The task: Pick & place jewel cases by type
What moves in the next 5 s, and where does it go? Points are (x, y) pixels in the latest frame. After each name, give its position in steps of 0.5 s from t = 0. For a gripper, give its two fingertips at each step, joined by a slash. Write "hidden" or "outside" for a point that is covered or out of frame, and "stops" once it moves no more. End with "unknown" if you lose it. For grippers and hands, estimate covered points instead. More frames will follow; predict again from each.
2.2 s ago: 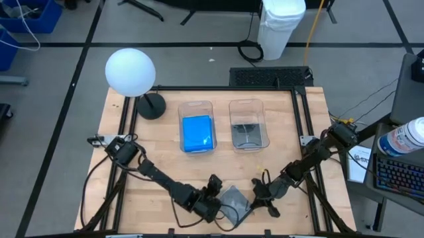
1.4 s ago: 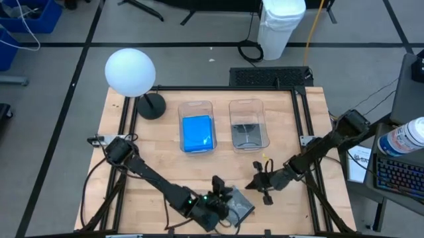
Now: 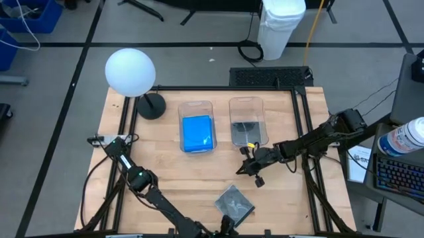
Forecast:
gray wrapped jewel case: (235, 206) (235, 206) (235, 206) (235, 206) (235, 206) (235, 209) (235, 215) (235, 220) stops
robot's left gripper: (239, 234)/outside (234, 218)/(232, 226) (221, 188)/(221, 188) (215, 184)/(215, 184) (218, 185)/(218, 186) (220, 188)/(220, 189) (219, 199)/(219, 199) (224, 204)/(223, 205) (231, 196)/(230, 200) (233, 228)/(232, 236) (228, 224)/(227, 231)
robot's right gripper: (235, 173)/(235, 173) (242, 191)/(242, 191) (244, 217)/(244, 217) (244, 232)/(244, 232) (253, 203)/(253, 203) (251, 200)/(251, 200) (252, 218)/(252, 218) (256, 228)/(256, 228) (263, 227)/(263, 227) (262, 217)/(262, 217) outside

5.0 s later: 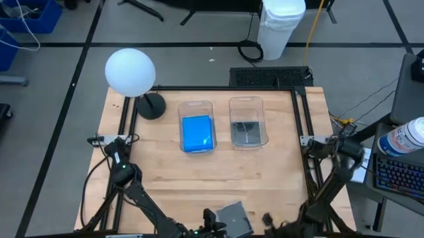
gray wrapped jewel case: (234, 221) (234, 221) (234, 221) (234, 221) (233, 220) (235, 223) (241, 218) (246, 192) (252, 159) (251, 134) (255, 122)
robot's left gripper: (228, 224)/(227, 231) (225, 218)/(224, 224) (219, 215)/(218, 221) (217, 216)/(216, 222) (216, 216)/(215, 222) (215, 217)/(214, 223) (215, 217)/(214, 223) (212, 221)/(211, 224) (202, 199)/(201, 199) (212, 164)/(212, 164) (176, 154)/(176, 154)
robot's right gripper: outside outside outside outside/(227, 236) outside/(226, 234) outside outside (246, 214)/(246, 213) (250, 155)/(251, 154) (246, 136)/(246, 134) (262, 118)/(262, 117)

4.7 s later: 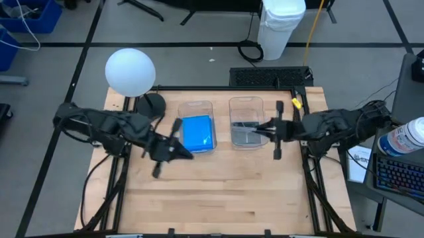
gray wrapped jewel case: (248, 130) (259, 116) (246, 125) (241, 129) (240, 128) (239, 126) (237, 120) (241, 119) (249, 123) (250, 123) (246, 120)
robot's left gripper: (197, 156)/(197, 157) (177, 155)/(177, 156) (180, 158)/(179, 159) (182, 148)/(181, 150) (182, 146)/(182, 148) (182, 147)/(181, 149) (181, 148)/(180, 150) (182, 145)/(181, 147) (184, 139)/(184, 141) stops
robot's right gripper: (252, 128)/(252, 127) (262, 114)/(262, 113) (241, 111)/(242, 110) (231, 109)/(232, 109) (237, 103)/(238, 102) (231, 108)/(231, 108) (234, 121)/(234, 120) (242, 123)/(241, 122) (260, 125)/(260, 124) (249, 121)/(249, 120) (249, 123)/(249, 122)

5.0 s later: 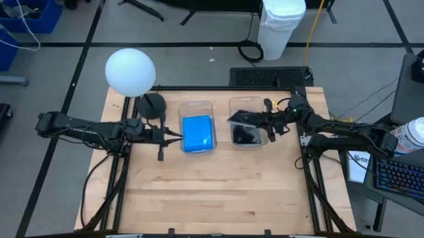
gray wrapped jewel case: (246, 120) (249, 123) (249, 131) (246, 132) (244, 133) (244, 130) (242, 127) (240, 119) (239, 123) (238, 133) (238, 137)
robot's left gripper: (185, 136)/(185, 139) (205, 142)/(204, 146) (217, 128)/(218, 139) (230, 130)/(229, 142) (236, 134)/(235, 140) (235, 132)/(235, 132) (234, 128)/(234, 129) (232, 119)/(232, 120) (231, 123)/(231, 124) (230, 136)/(230, 136) (230, 140)/(230, 140)
robot's right gripper: (249, 123)/(249, 122) (259, 130)/(259, 129) (264, 139)/(264, 139) (258, 143)/(258, 142) (256, 142)/(257, 141) (255, 141)/(255, 139) (252, 139)/(249, 128) (253, 137)/(252, 121) (264, 123)/(263, 109) (259, 125)/(257, 118) (250, 130)/(248, 127)

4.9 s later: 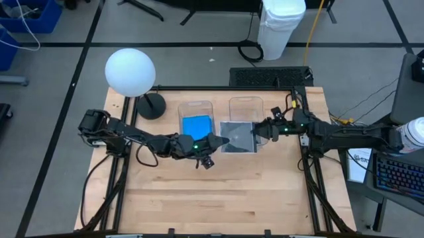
gray wrapped jewel case: (238, 138) (238, 133) (239, 128) (242, 124) (245, 120) (249, 120) (250, 125) (246, 128) (248, 129) (251, 130) (248, 128)
robot's left gripper: (230, 140)/(230, 140) (231, 135)/(230, 136) (231, 131)/(229, 133) (219, 120)/(217, 125) (182, 111)/(184, 114) (175, 125)/(175, 125) stops
robot's right gripper: (251, 129)/(250, 126) (244, 132)/(242, 130) (244, 129)/(244, 128) (247, 127)/(247, 126) (247, 124)/(247, 124) (253, 119)/(253, 119) (253, 124)/(253, 124) (249, 127)/(249, 127) (249, 128)/(251, 126) (253, 130)/(256, 127) (252, 124)/(256, 120)

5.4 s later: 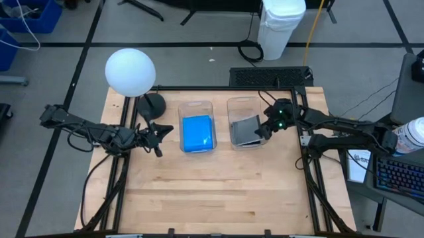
robot's left gripper: (174, 126)/(175, 127) (174, 126)/(175, 127) (174, 121)/(174, 122) (169, 128)/(169, 129) (165, 130)/(165, 131) (167, 133)/(167, 133) (167, 141)/(167, 141) (162, 142)/(162, 142) (165, 141)/(165, 141) stops
robot's right gripper: (254, 130)/(259, 125) (256, 128)/(261, 120) (254, 116)/(254, 113) (269, 113)/(269, 113) (270, 124)/(270, 124) (267, 123)/(267, 123) (266, 127)/(266, 127) (268, 131)/(268, 131) stops

